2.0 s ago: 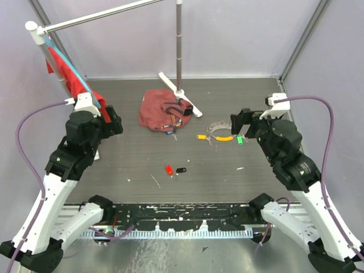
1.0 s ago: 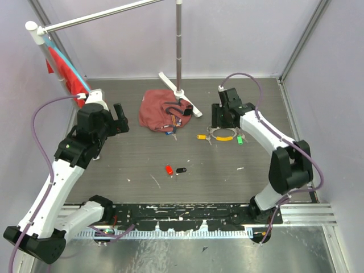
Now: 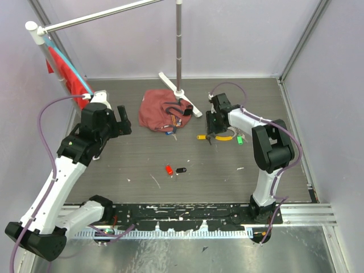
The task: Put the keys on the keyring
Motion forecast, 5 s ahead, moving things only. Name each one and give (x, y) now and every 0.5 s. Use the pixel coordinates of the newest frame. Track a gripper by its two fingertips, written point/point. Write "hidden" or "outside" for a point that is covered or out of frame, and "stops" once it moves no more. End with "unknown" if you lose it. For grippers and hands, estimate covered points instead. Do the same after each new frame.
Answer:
large metal keyring with yellow grip and tagged keys: (222, 131) (222, 131) (221, 131) (222, 131) (210, 135) (208, 134) (202, 135) (201, 160) (208, 172) stops
robot's left gripper: (108, 126)/(129, 122) (109, 128)/(129, 124) (109, 128)/(130, 124) (123, 126)/(141, 123) (150, 127)/(166, 127) (162, 120)/(173, 126) (175, 123)/(184, 134) (180, 122)/(188, 134) (166, 123)/(180, 132) (156, 131)/(172, 135) (149, 131)/(166, 134)
robot's right gripper: (209, 134)/(216, 133) (208, 132)/(213, 131) (210, 132)/(210, 132) (213, 128)/(213, 128) (211, 126)/(211, 126) (203, 125)/(203, 125) (201, 120)/(201, 120) (201, 120)/(201, 120) (210, 131)/(225, 127) (209, 154)/(220, 153) (196, 166)/(201, 164)

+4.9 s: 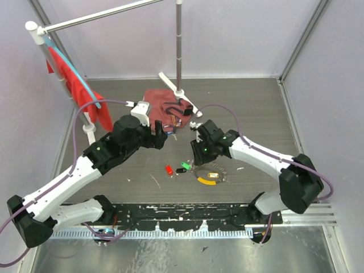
large metal keyring with yellow grip and tagged keys: (208, 172) (208, 172) (208, 172) (207, 171) (201, 165) (195, 153) (194, 138) (195, 137) (193, 148) (187, 148) (185, 146)
robot's left gripper: (149, 131)/(166, 135) (145, 130)/(162, 134) (144, 131)/(161, 135) (144, 131)/(161, 134) (142, 131)/(161, 134) (150, 127)/(167, 132) (152, 118)/(172, 126) (144, 128)/(163, 137) (160, 117)/(172, 137) (160, 115)/(171, 139) (164, 117)/(171, 139)
robot's right gripper: (196, 164)/(202, 162) (195, 168)/(200, 166) (193, 166)/(197, 164) (195, 166)/(196, 166) (195, 156)/(195, 156) (196, 137)/(196, 137) (197, 126)/(197, 126) (200, 125)/(200, 125) (192, 132)/(192, 132) (186, 130)/(186, 130) (185, 127)/(185, 127)

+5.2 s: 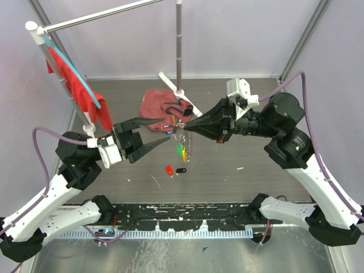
large metal keyring with yellow grip and tagged keys: (185, 144) (184, 142) (186, 142) (185, 142) (184, 142) (183, 143) (182, 143) (180, 143) (182, 150) (185, 157) (183, 160)
robot's left gripper: (165, 120)/(170, 137) (171, 122)/(176, 138) (178, 125)/(182, 139) (180, 127)/(182, 134) (182, 129)/(183, 134) (182, 131)/(182, 131) (179, 134)/(179, 134) (180, 126)/(180, 126) (181, 140)/(181, 140) (180, 145)/(180, 145) (181, 147)/(181, 147)
robot's right gripper: (185, 125)/(185, 125) (185, 123)/(185, 123) (186, 122)/(186, 122) (186, 123)/(186, 123) (186, 124)/(186, 124) (186, 123)/(186, 123) (198, 130)/(200, 119) (202, 132)/(204, 123) (192, 141)/(193, 132) (187, 146)/(187, 137) (184, 148)/(183, 141)

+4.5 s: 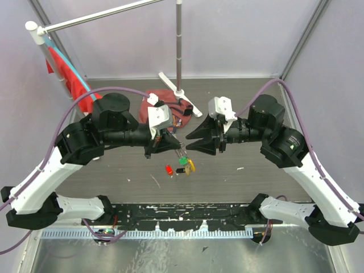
robot's left gripper: (181, 145)/(181, 145) (181, 147)/(181, 147) (181, 147)/(181, 147) (170, 141)/(171, 153) (172, 129)/(174, 137) (180, 131)/(181, 139) (181, 133)/(182, 140) (185, 136)/(185, 136) (184, 139)/(184, 139) (179, 144)/(179, 144) (178, 147)/(178, 147)
robot's right gripper: (186, 146)/(186, 138) (183, 147)/(183, 141) (182, 146)/(182, 146) (186, 144)/(186, 144) (185, 139)/(185, 139) (186, 137)/(186, 137) (186, 134)/(186, 134) (185, 134)/(185, 134) (185, 139)/(184, 130) (188, 145)/(188, 136) (182, 145)/(182, 137)

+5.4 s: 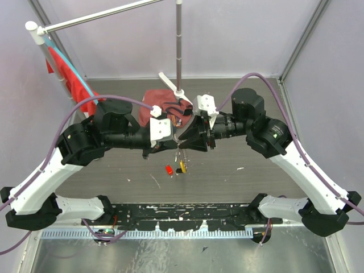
large metal keyring with yellow grip and tagged keys: (181, 157) (176, 160) (176, 160) (179, 156) (182, 154) (182, 154) (182, 155) (184, 155) (185, 156) (189, 157) (188, 156)
robot's left gripper: (178, 146)/(178, 146) (177, 145)/(177, 145) (177, 139)/(178, 146) (173, 132)/(174, 139) (182, 132)/(183, 139) (183, 133)/(184, 137) (184, 136)/(184, 136) (184, 138)/(184, 138) (183, 135)/(184, 141) (184, 133)/(185, 143) (189, 135)/(189, 141)
robot's right gripper: (179, 146)/(179, 139) (178, 147)/(178, 143) (179, 146)/(179, 146) (184, 139)/(184, 139) (183, 136)/(183, 136) (183, 136)/(183, 136) (183, 136)/(183, 136) (184, 143)/(184, 140) (185, 140)/(185, 140) (190, 139)/(190, 139) (190, 139)/(190, 139)

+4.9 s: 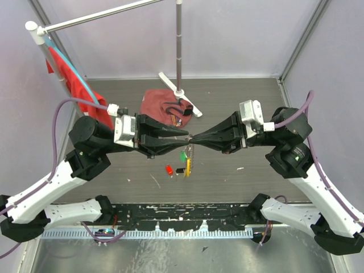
large metal keyring with yellow grip and tagged keys: (188, 156) (189, 156) (183, 156) (177, 153) (174, 149) (174, 147) (175, 146) (176, 144) stops
robot's left gripper: (189, 134)/(189, 141) (190, 139)/(190, 139) (182, 144)/(182, 144) (174, 140)/(174, 140) (173, 138)/(173, 138) (176, 134)/(176, 134) (171, 139)/(171, 139) (171, 135)/(171, 135) (176, 130)/(176, 130) (176, 130)/(176, 130) (178, 128)/(178, 128)
robot's right gripper: (190, 139)/(190, 139) (190, 140)/(190, 138) (195, 143)/(195, 131) (196, 140)/(198, 126) (186, 136)/(187, 125) (180, 140)/(181, 130) (188, 135)/(190, 124) (192, 132)/(194, 122) (185, 133)/(186, 123) (181, 133)/(182, 124) (178, 132)/(178, 127)

